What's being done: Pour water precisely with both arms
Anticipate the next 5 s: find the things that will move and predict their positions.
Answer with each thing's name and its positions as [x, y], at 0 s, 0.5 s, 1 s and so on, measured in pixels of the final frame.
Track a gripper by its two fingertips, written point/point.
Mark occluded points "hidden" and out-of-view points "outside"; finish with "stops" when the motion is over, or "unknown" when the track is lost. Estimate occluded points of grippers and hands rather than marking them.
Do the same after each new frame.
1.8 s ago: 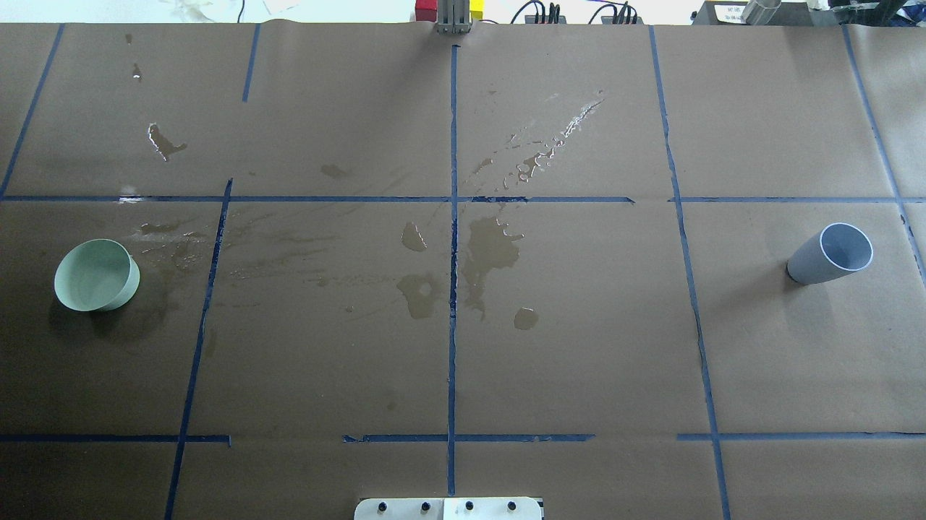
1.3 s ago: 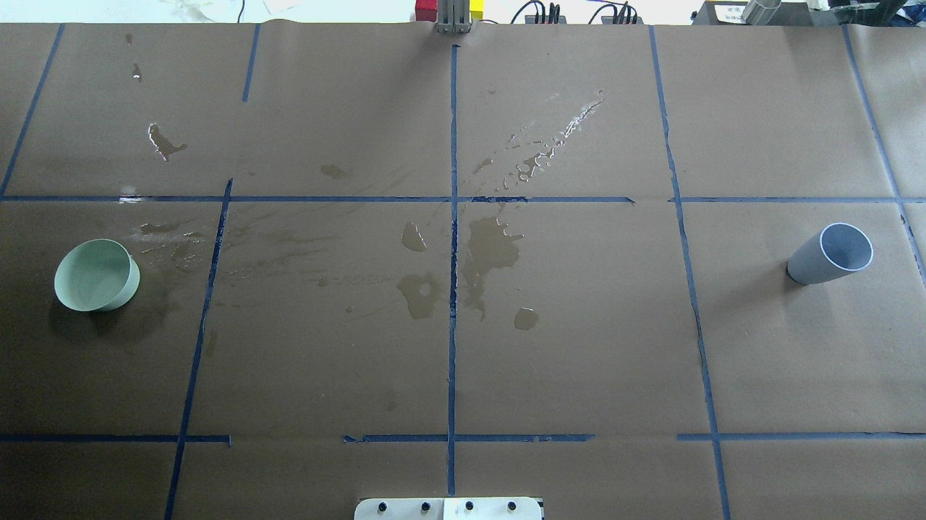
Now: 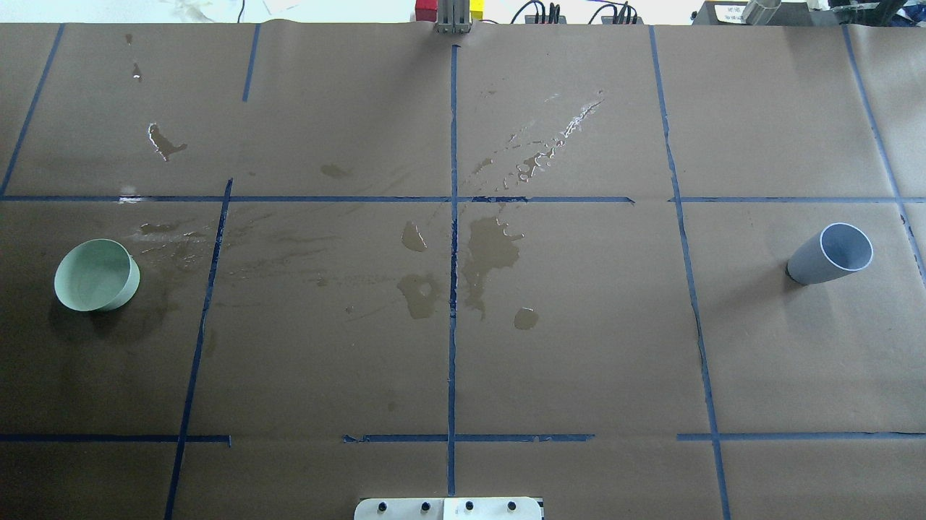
mint green bowl: [97, 276] [97, 276] [97, 276] [98, 276] [118, 272] [162, 242] [272, 235] [395, 245] [446, 263] stops
robot's left gripper: outside [8, 257]/[58, 254] [43, 281]/[91, 278] [68, 287]/[85, 286] [93, 278]/[94, 278] [161, 239]/[163, 238] [303, 248]/[305, 247] [390, 262]/[392, 261] [414, 279]/[416, 278] [409, 283]/[424, 278] [376, 274]/[427, 262]

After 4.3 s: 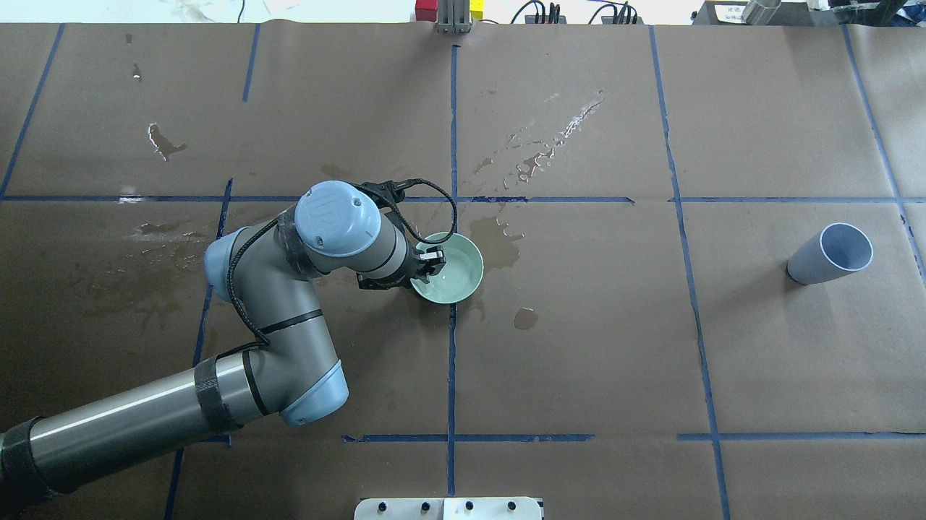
robot's left gripper: [411, 283]/[422, 280] [388, 278]/[434, 266] [335, 263]/[389, 253] [260, 250]/[317, 249] [229, 242]/[287, 244] stops
robot's right gripper: outside outside outside outside outside [862, 233]/[918, 232] [832, 270]/[888, 267] [821, 283]/[874, 278] [810, 293]/[862, 288] [813, 284]/[865, 281] [804, 277]/[855, 274]

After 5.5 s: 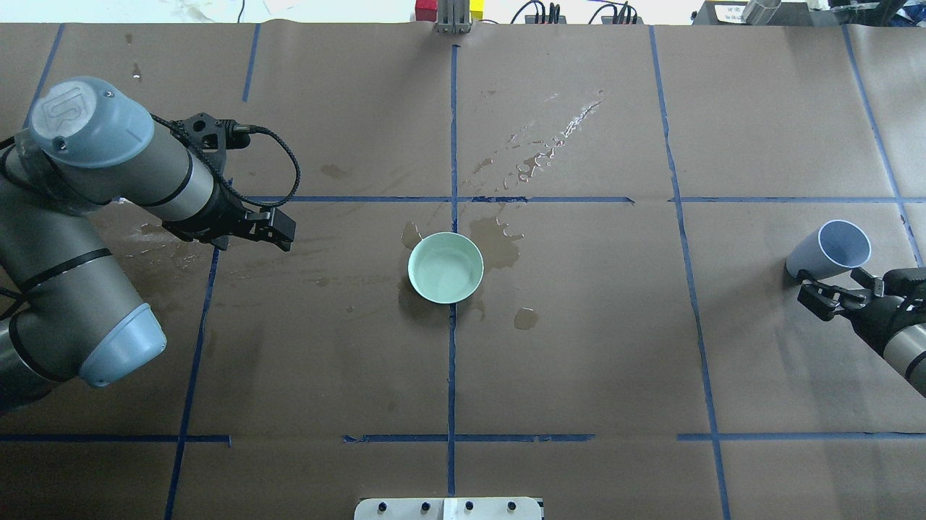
tall blue cup: [829, 251] [829, 251] [829, 251] [829, 251] [829, 251] [829, 251] [828, 249] [816, 234] [805, 219] [738, 200] [670, 182]
robot's right gripper: [799, 272]/[850, 269] [795, 268]/[846, 265] [792, 266]/[843, 263] [793, 266]/[844, 262] [797, 260]/[848, 257] [788, 251]/[839, 248] [791, 248]/[842, 245] [795, 239]/[839, 236] [772, 221]/[819, 211] [714, 203]/[762, 185] [623, 181]/[671, 160]

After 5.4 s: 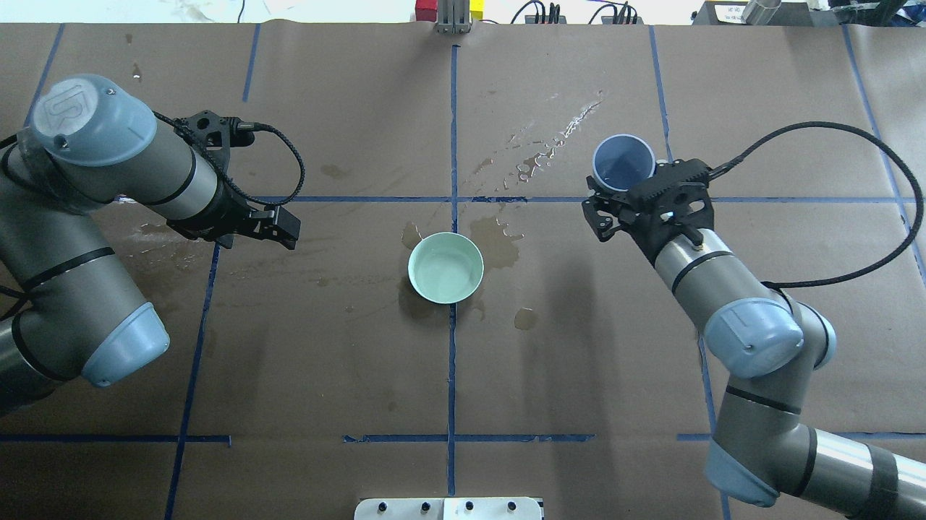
tall blue cup: [622, 169] [553, 192] [521, 196] [514, 203] stops
robot's right gripper: [569, 183]/[616, 160] [533, 205]/[576, 176] [508, 211]/[547, 180] [495, 211]/[528, 180] [491, 217]/[516, 183] [496, 219]/[513, 184] stops

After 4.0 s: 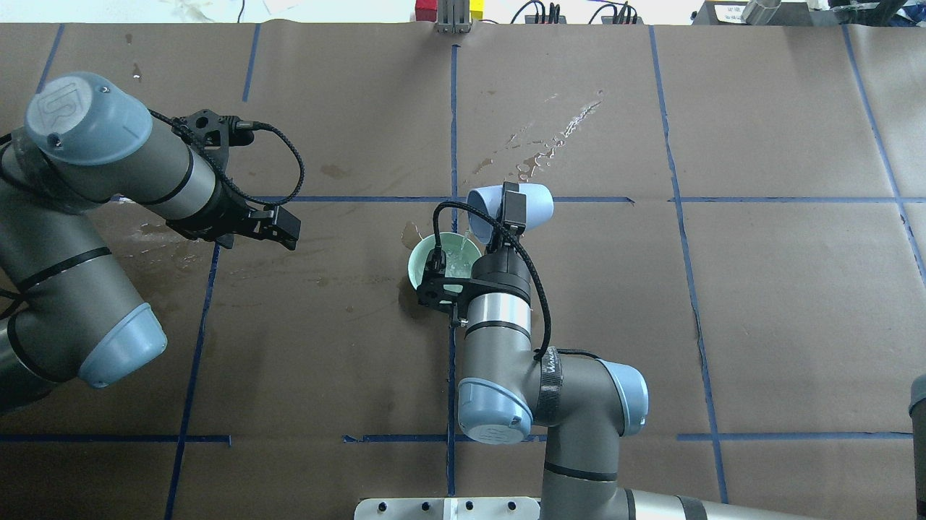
tall blue cup: [511, 208] [511, 208] [511, 208] [511, 208] [508, 207] [503, 206] [494, 204] [492, 191] [540, 177] [603, 175] [719, 193]
robot's right gripper: [498, 220]/[510, 185] [498, 221]/[510, 185] [498, 221]/[510, 186] [498, 221]/[510, 186] [496, 221]/[509, 185] [490, 218]/[506, 182] [479, 214]/[507, 179] [473, 202]/[521, 176] [505, 191]/[559, 173] [581, 183]/[636, 178] [680, 197]/[735, 194]

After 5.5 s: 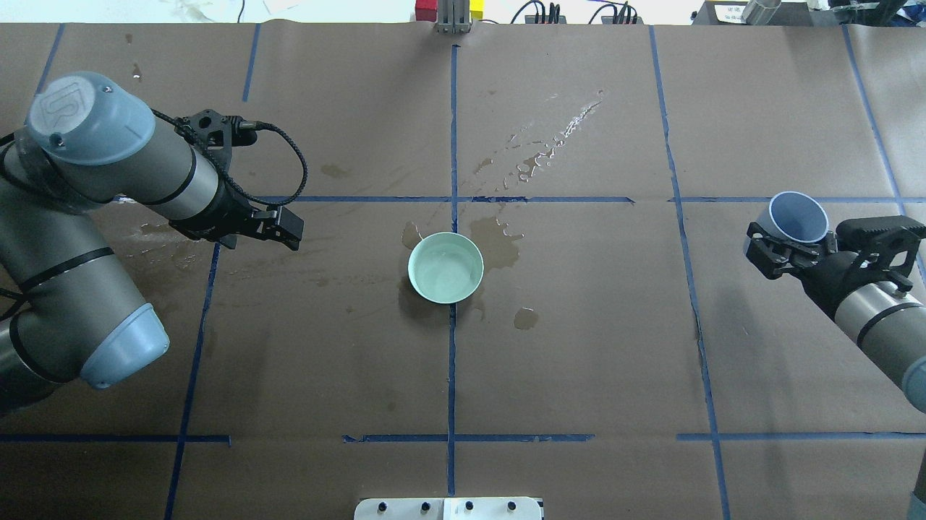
tall blue cup: [789, 225] [813, 233] [843, 224] [855, 234] [855, 236] [855, 237] [856, 239] stops
robot's right gripper: [751, 226]/[799, 223] [801, 230]/[847, 226] [811, 224]/[857, 221] [823, 232]/[868, 229] [825, 233]/[869, 230] [824, 233]/[869, 230] [823, 234]/[875, 231] [833, 244]/[883, 240] [835, 261]/[881, 255] [870, 287]/[914, 278] [905, 322]/outside

